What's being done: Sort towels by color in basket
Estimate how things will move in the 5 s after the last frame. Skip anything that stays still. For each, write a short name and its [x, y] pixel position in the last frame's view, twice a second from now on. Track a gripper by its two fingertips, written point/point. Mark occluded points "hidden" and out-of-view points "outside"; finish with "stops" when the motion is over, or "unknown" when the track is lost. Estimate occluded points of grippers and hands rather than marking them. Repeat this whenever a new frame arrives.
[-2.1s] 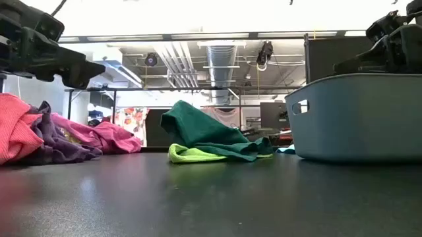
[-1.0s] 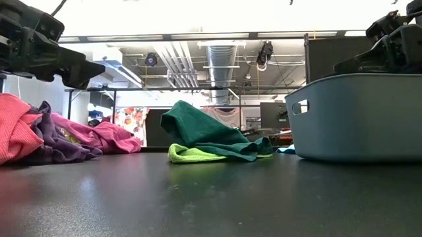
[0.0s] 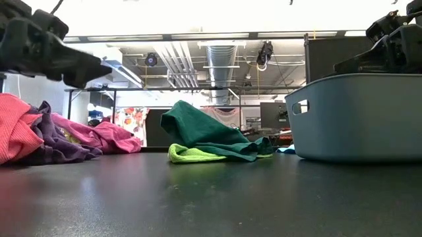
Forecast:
purple towel: [55, 138] [55, 138] [55, 138] [57, 138] [58, 138] [58, 137] [60, 135] [67, 126] [117, 104] [115, 128] [122, 133]
left gripper: [112, 70]/[100, 62] [99, 76]/[101, 68] [86, 82]/[101, 74] [60, 100]/[81, 100] [44, 113]/[65, 118] [41, 118]/[55, 125] [56, 118]/[61, 122] [71, 104]/[76, 106] [111, 69]/[115, 69] [110, 111]/[115, 111] [132, 115]/[138, 113]
right gripper: [334, 68]/[334, 66] [334, 68]/[334, 66] [334, 68]/[334, 66] [334, 68]/[334, 66] [334, 68]/[334, 66] [334, 68]/[334, 66] [324, 73]/[334, 62] [320, 62]/[333, 34] [319, 43]/[327, 6] [307, 8]/[313, 0] [257, 6]/[255, 0]

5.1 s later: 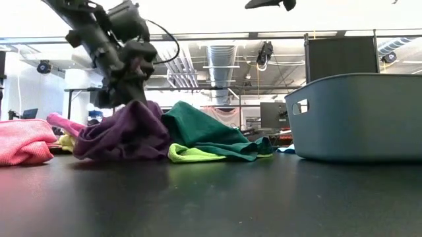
purple towel: [124, 133] [118, 118] [143, 120] [152, 132] [152, 132] [152, 132] [152, 132] [152, 132] [152, 132] [152, 138] [153, 145]
gray plastic basket: [361, 118] [361, 117] [363, 109] [369, 86] [367, 88] [364, 103] [364, 115] [363, 115] [347, 111] [343, 111] [343, 111]
left gripper: [138, 113]/[144, 111] [129, 80]/[139, 74] [131, 78]/[150, 62] [105, 60]/[113, 57] [83, 38]/[88, 37] [68, 54]/[73, 52] [67, 59]/[72, 57] [66, 59]/[71, 57] [62, 59]/[67, 57] [56, 56]/[61, 54] [49, 53]/[55, 51]
right gripper: [245, 7]/[241, 0] [217, 28]/[201, 11] [226, 41]/[212, 14] [211, 76]/[192, 58] [200, 74]/[173, 57] outside [311, 20]/[302, 7] [320, 86]/[310, 86] [283, 72]/[261, 59] [229, 93]/[205, 81] [173, 128]/[151, 123]

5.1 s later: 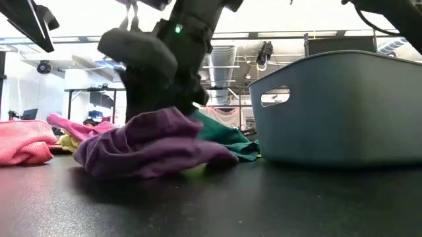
purple towel: [153, 146] [153, 123] [237, 33] [295, 49] hidden hidden hidden hidden hidden hidden hidden
dark green towel: [211, 134] [211, 134] [211, 134] [211, 134] [211, 134] [211, 134] [211, 134] [215, 130] [219, 108] [251, 27] [339, 39]
left gripper: [48, 52]/[53, 50] [62, 48]/[67, 46] outside outside outside [91, 1]/[92, 0] [89, 11]/[90, 1] [87, 27]/[86, 15] [87, 36]/[86, 26] [97, 23]/[98, 9] [102, 19]/[107, 3]
right gripper: [162, 135]/[140, 132] [164, 102]/[155, 101] outside outside [317, 100]/[306, 99] [272, 50]/[257, 33] [212, 83]/[189, 72] [203, 99]/[187, 94] [206, 103]/[200, 101] outside [336, 14]/[331, 13]

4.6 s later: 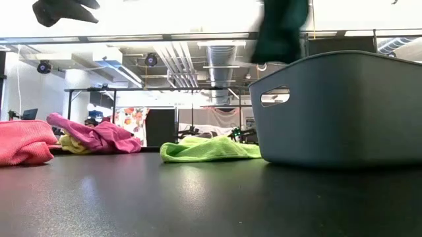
dark green towel: [282, 23] [353, 43] [380, 70] hidden hidden hidden hidden hidden hidden hidden hidden
left gripper: [98, 22]/[100, 7] [104, 18]/[109, 3] [103, 19]/[108, 4] [102, 22]/[105, 7] [98, 23]/[100, 8] outside outside outside outside outside outside
right gripper: outside [336, 14]/[331, 13] [365, 49]/[359, 49] [364, 111]/[352, 111] [344, 104]/[318, 103] [335, 90]/[305, 90] [328, 80]/[298, 81] [318, 65]/[286, 61] [264, 41]/[246, 20] [264, 41]/[247, 21] [262, 35]/[247, 15]

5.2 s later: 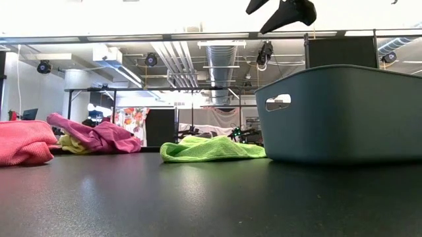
gray towel: hidden [59, 20] [167, 31] [186, 29] [237, 34] [325, 46] [359, 46] [337, 71] [354, 90] [358, 85] [359, 84]
right gripper: [261, 33]/[247, 13] outside outside outside outside [313, 24]/[306, 22] [348, 37]/[342, 36] [321, 71]/[314, 70] [338, 103]/[328, 101] [362, 59]/[352, 51] [410, 47]/[406, 41]

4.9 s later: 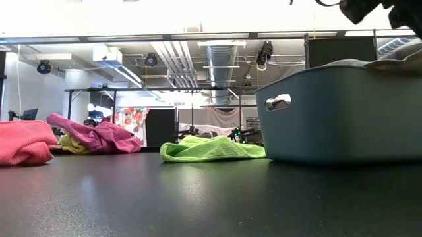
gray towel: [359, 84] hidden hidden hidden hidden hidden hidden hidden hidden [99, 36] [125, 32]
orange towel: hidden hidden hidden hidden hidden hidden hidden hidden hidden [99, 36] [125, 32]
left gripper: outside outside outside outside [28, 50]/[33, 45] outside outside outside outside outside [115, 5]/[119, 1]
right gripper: [421, 41]/[419, 34] [332, 89]/[320, 85] [353, 112]/[343, 110] [351, 62]/[342, 55] [278, 34]/[267, 17] [265, 36]/[255, 19] [264, 39]/[254, 22] [266, 36]/[257, 20] [272, 18]/[264, 7] [274, 2]/[266, 0] outside

